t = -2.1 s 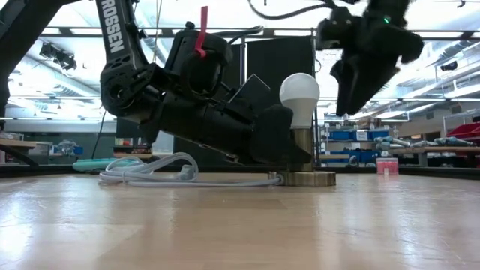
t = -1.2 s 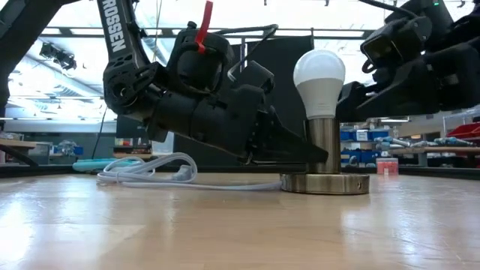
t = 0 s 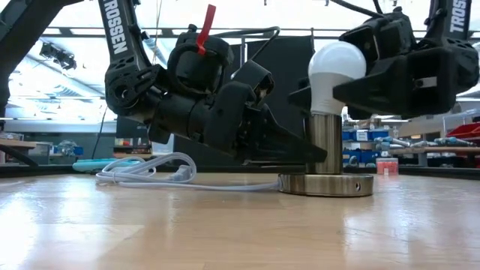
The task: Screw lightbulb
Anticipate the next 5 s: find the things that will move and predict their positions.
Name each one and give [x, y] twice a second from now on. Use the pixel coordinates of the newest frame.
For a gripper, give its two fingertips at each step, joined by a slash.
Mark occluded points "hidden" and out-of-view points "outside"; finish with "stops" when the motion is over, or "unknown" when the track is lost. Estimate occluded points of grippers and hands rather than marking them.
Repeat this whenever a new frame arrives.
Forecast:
white light bulb: [335, 79] [329, 79] [319, 75] [312, 82] [305, 88] [303, 90] [315, 92] [326, 93] [327, 89] [323, 84] [317, 86]
robot's right gripper: [331, 92]/[289, 97] [320, 84]/[280, 92] [307, 86]/[278, 93] [304, 97]/[278, 104] [299, 113]/[279, 118] [307, 113]/[288, 118] [320, 113]/[302, 117] [345, 120]/[322, 124] [326, 109]/[308, 115] [324, 96]/[307, 103] [328, 103]/[310, 109]

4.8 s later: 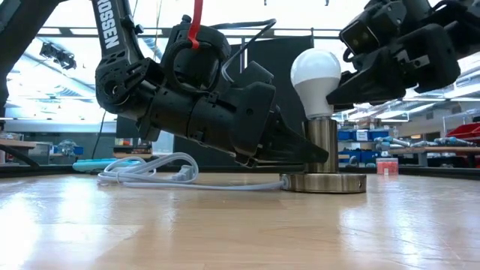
white light bulb: [317, 86] [317, 87] [317, 87] [317, 87] [317, 86] [317, 86] [318, 89] [332, 100] [370, 130] [420, 164] [426, 165]
brass lamp base with socket: [323, 162] [323, 162] [323, 162] [323, 162] [323, 162] [321, 162] [323, 162] [335, 162] [338, 162] [333, 162] [333, 162]
white coiled power cord: [166, 173] [166, 173] [166, 173] [166, 173] [166, 173] [166, 173] [169, 173] [183, 174] [194, 174] stops
robot's left gripper: [316, 171]/[324, 168] [316, 171]/[324, 169] [316, 171]/[324, 169] [316, 172]/[324, 169] [315, 172]/[324, 170] [313, 174]/[325, 171] [314, 170]/[326, 167] [312, 159]/[325, 158] [308, 131]/[323, 129] [325, 130]/[342, 130] [342, 119]/[364, 115]
robot's right gripper: [326, 99]/[307, 106] [334, 109]/[315, 115] [371, 106]/[351, 110] [352, 35]/[332, 48] [325, 32]/[303, 43] [309, 46]/[296, 54] [310, 50]/[297, 57] [314, 57]/[302, 62] [324, 72]/[314, 73] [391, 83]/[384, 90] [438, 118]/[435, 113]

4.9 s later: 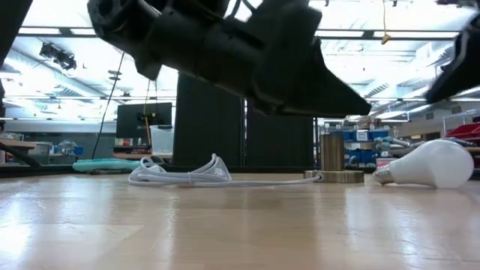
white light bulb: [427, 165] [423, 165] [418, 165] [408, 164] [406, 160] [395, 145] [373, 123] [350, 101] [340, 95] [339, 101] [337, 107]
robot's left gripper: [343, 119]/[365, 116] [342, 132]/[359, 129] [337, 162]/[353, 164] [337, 160]/[353, 163] [337, 161]/[353, 163] [335, 164]/[351, 167] [316, 143]/[330, 144] [308, 151]/[317, 150] [304, 157]/[312, 157] [295, 149]/[305, 147] [312, 158]/[325, 156]
robot's right gripper: [431, 104]/[429, 98] [442, 132]/[435, 134] [416, 154]/[411, 155] [392, 172]/[391, 169] [390, 184]/[387, 179] [386, 150]/[379, 156] [356, 88]/[355, 96] [343, 97]/[340, 106] [347, 108]/[342, 116] [343, 110]/[338, 119] [349, 118]/[344, 127]

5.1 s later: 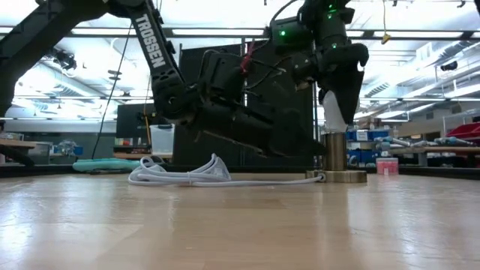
white light bulb: [337, 108] [329, 108] [328, 105] [329, 103] [330, 104] [330, 106] [331, 109] [332, 108] [328, 107] stops
brass lamp base with socket: [335, 162] [322, 162] [319, 162] [322, 162] stops
robot's left gripper: [316, 157]/[328, 156] [326, 164]/[340, 164] [330, 164]/[339, 165] [332, 163]/[341, 163] [332, 162]/[342, 162] [331, 163]/[341, 163] [331, 165]/[341, 165] stops
robot's right gripper: [349, 123]/[344, 131] [337, 124]/[332, 132] [340, 124]/[334, 132] [342, 113]/[336, 121] [342, 121]/[333, 130] [322, 113]/[313, 124] [321, 73]/[312, 86] [370, 98]/[366, 99] [347, 104]/[347, 106] [337, 103]/[338, 106] [371, 96]/[365, 103]

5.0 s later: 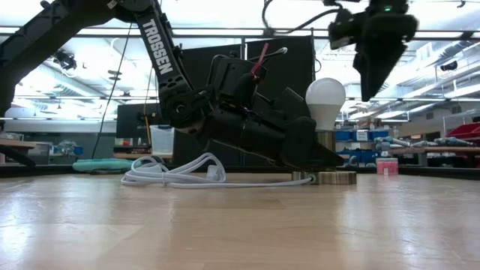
robot's left gripper: [333, 168]/[343, 168] [333, 168]/[343, 167] [333, 167]/[343, 167] [333, 168]/[343, 167] [333, 168]/[343, 167] [333, 168]/[343, 167] [344, 162]/[350, 162] [342, 160]/[349, 159] [339, 160]/[347, 159] stops
robot's right gripper: [371, 96]/[365, 103] [336, 120]/[332, 125] [310, 113]/[307, 115] [311, 118]/[308, 119] [308, 116]/[305, 119] [312, 116]/[305, 122] [320, 113]/[307, 121] [316, 124]/[306, 129] [313, 130]/[309, 134] [320, 137]/[319, 139] [330, 131]/[329, 134]

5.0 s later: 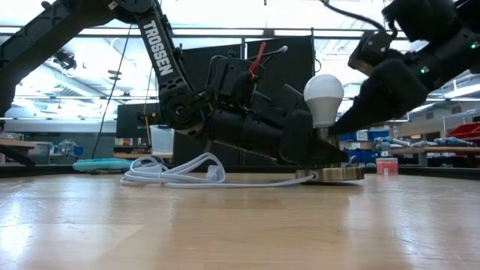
white light bulb: [323, 103] [325, 104] [325, 100] [330, 97] [325, 91] [327, 94] [328, 97] [324, 102] stops
robot's left gripper: [338, 162]/[347, 160] [338, 163]/[346, 161] [343, 162]/[349, 161] [347, 161]/[351, 159] [347, 161]/[351, 159] [346, 162]/[351, 159] [341, 165]/[348, 163] [336, 164]/[346, 163] [331, 160]/[343, 160] stops
robot's right gripper: [330, 131]/[329, 134] [328, 123]/[330, 126] [322, 122]/[315, 125] [327, 111]/[313, 115] [320, 99]/[306, 105] [320, 104]/[307, 108] [314, 119]/[307, 123] [310, 117]/[311, 122] [307, 119]/[311, 123] [305, 121]/[308, 126] [296, 116]/[299, 122]

